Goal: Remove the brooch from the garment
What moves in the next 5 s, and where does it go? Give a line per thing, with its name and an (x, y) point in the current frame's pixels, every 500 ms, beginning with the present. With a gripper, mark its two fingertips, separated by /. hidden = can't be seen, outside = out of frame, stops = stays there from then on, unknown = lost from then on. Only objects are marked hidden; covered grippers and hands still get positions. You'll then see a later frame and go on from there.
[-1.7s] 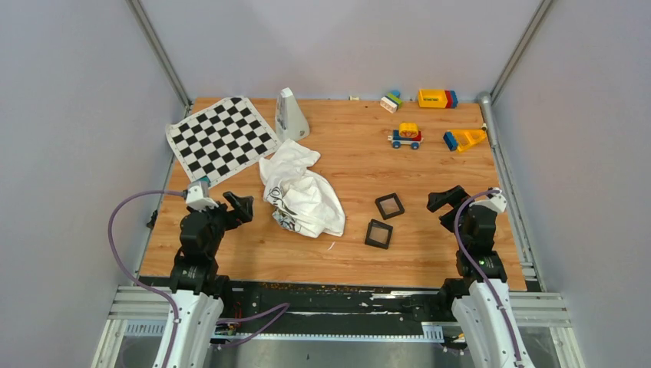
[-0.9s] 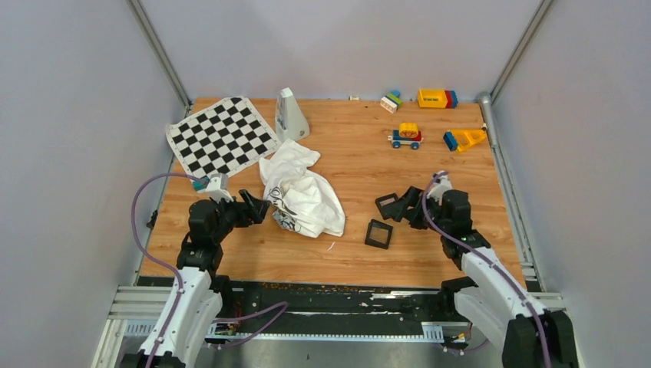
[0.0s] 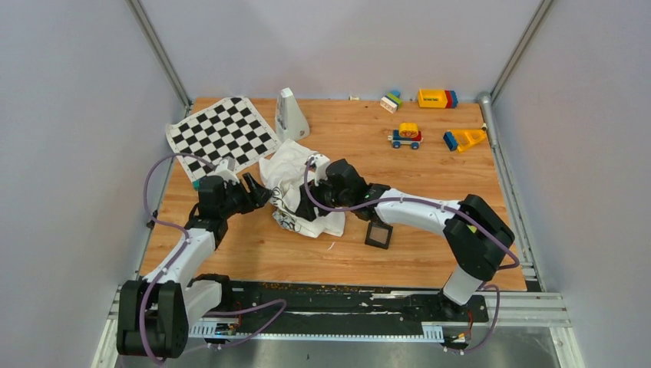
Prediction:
white printed garment: (301, 191) (301, 191) (300, 192) (297, 181) (301, 174) (309, 192) (309, 198) (307, 203) stops
round brooch: hidden hidden (291, 209) (277, 190) (263, 180) (267, 202) (275, 212) (276, 221) stops
robot's left gripper: (258, 197)/(272, 192) (264, 193)/(274, 189) (271, 193)/(271, 193) (251, 172)/(251, 172) (213, 146)/(213, 146) (235, 188)/(235, 188) (242, 210)/(249, 206) (239, 203)/(255, 196) (248, 207)/(263, 200) (252, 216)/(263, 210) (254, 219)/(258, 216)
robot's right gripper: (297, 213)/(310, 204) (288, 202)/(294, 199) (299, 187)/(300, 187) (354, 146)/(355, 146) (393, 108)/(395, 108) (412, 120)/(413, 121) (369, 150)/(387, 156) (308, 198)/(327, 196) (305, 208)/(310, 207) (322, 205)/(325, 205) (292, 212)/(311, 207)

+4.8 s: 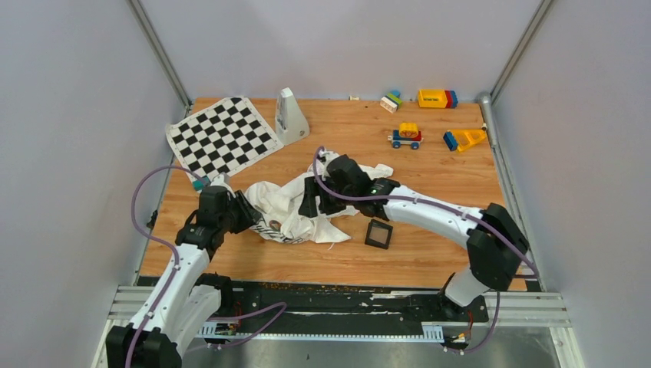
white printed garment: (307, 203) (310, 201) (314, 200) (315, 199) (316, 200) (316, 200) (316, 200) (318, 200) (323, 200) stops
round brooch: (275, 225) (279, 215) (284, 206) (286, 205) hidden hidden hidden (280, 200) (295, 198) stops
robot's left gripper: (253, 218)/(260, 214) (256, 222)/(256, 222) (262, 217)/(268, 214) (261, 203)/(272, 203) (280, 205)/(293, 210) (283, 204)/(283, 204) (279, 201)/(279, 201) (282, 203)/(282, 203) (292, 197)/(292, 197) (296, 196)/(296, 196) (298, 196)/(298, 196)
robot's right gripper: (301, 211)/(319, 207) (303, 214)/(305, 213) (311, 191)/(312, 190) (316, 192)/(317, 191) (315, 195)/(316, 194) (316, 195)/(317, 195) (317, 197)/(318, 197) (316, 208)/(331, 205) (310, 197)/(322, 197) (305, 198)/(311, 199) (305, 199)/(308, 200)

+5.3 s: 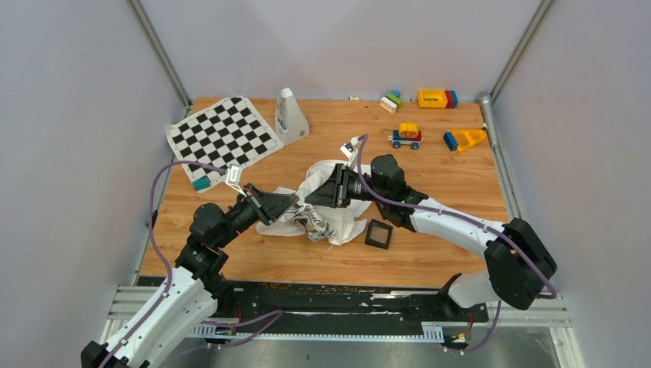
round brooch: (300, 198) (302, 198) (304, 199) (304, 202) (306, 202) (304, 205) stops
robot's left gripper: (298, 196)/(298, 196) (300, 197)/(300, 197) (302, 199)/(302, 199) (301, 202)/(301, 202) stops

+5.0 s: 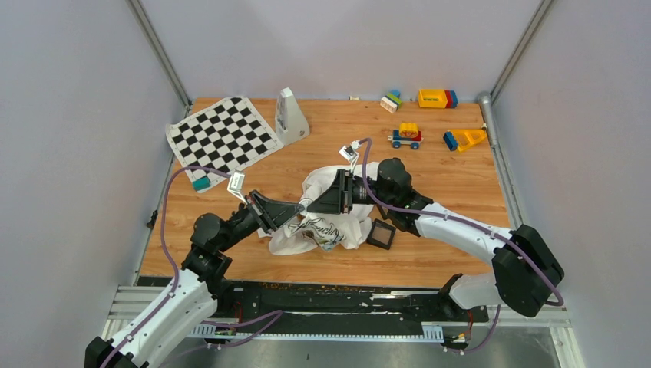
robot's right gripper: (307, 208)/(309, 208) (306, 210)/(306, 210) (304, 212)/(305, 212) (302, 216)/(309, 212) (308, 217)/(308, 217) (316, 195)/(327, 193) (320, 206)/(329, 201) (313, 209)/(317, 205) (311, 208)/(313, 206) (309, 206)/(312, 203) (306, 205)/(309, 203)

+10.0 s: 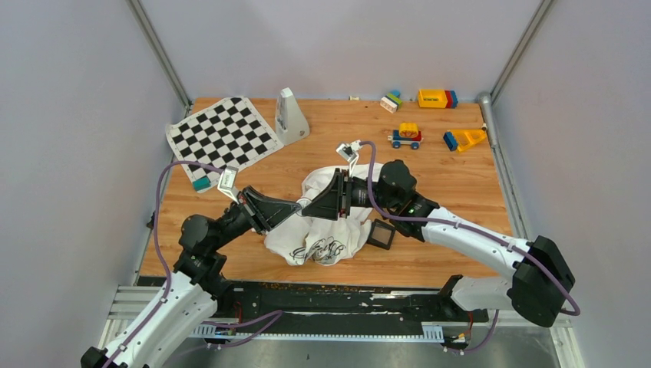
white printed garment: (324, 216) (324, 216) (324, 216) (324, 216) (324, 216) (324, 216) (323, 216) (322, 216) (324, 216) (304, 192) (291, 183)
round brooch: (302, 206) (301, 206) (300, 206) (299, 208) (310, 219) hidden (295, 197) (310, 201) hidden hidden hidden
black square display case: (380, 235) (380, 235) (380, 235) (380, 235) (380, 235) (380, 235) (380, 235) (380, 235) (380, 235) (378, 237) (364, 237)
robot's left gripper: (301, 204)/(301, 204) (299, 203)/(299, 203) (298, 203)/(298, 203) (295, 205)/(295, 205) (319, 227)/(319, 227) (321, 230)/(321, 230) (281, 200)/(281, 200) (310, 201)/(310, 201) (342, 241)/(342, 241) (312, 209)/(312, 209) (317, 201)/(317, 201)
robot's right gripper: (302, 210)/(304, 207) (302, 207)/(303, 206) (302, 206)/(303, 205) (302, 205)/(311, 204) (349, 207)/(368, 210) (378, 226)/(401, 233) (372, 225)/(385, 227) (370, 228)/(375, 229) (371, 230)/(373, 230) (372, 233)/(374, 234) (356, 238)/(358, 238)

